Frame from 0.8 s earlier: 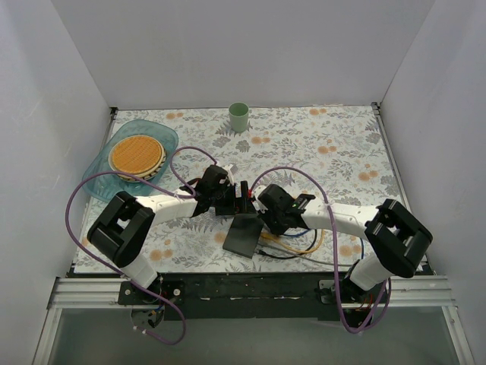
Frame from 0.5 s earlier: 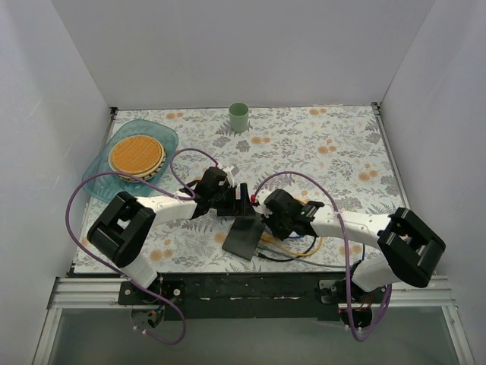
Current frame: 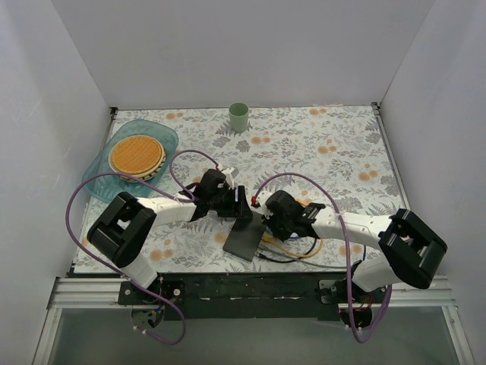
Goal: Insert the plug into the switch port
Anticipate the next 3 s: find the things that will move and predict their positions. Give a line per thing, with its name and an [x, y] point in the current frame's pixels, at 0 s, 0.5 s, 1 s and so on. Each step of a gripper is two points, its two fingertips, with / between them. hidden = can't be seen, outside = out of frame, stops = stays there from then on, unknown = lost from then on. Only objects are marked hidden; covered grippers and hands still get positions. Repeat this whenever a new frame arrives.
black network switch: [245, 237] [245, 237] [245, 239] [244, 237] [243, 230] [242, 225] [242, 225]
blue cable with plug: [294, 236] [295, 237] [295, 238] [293, 235] [288, 225] [286, 219] [286, 219]
robot's left gripper: [240, 215]/[253, 215] [243, 215]/[254, 216] [244, 216]/[255, 218] [242, 215]/[255, 217] [230, 207]/[252, 205] [221, 183]/[246, 180] [202, 182]/[228, 180]
robot's right gripper: [275, 233]/[275, 233] [274, 234]/[274, 234] [274, 236]/[274, 236] [272, 233]/[272, 233] [255, 210]/[266, 201] [262, 203]/[284, 189] [281, 190]/[307, 179]

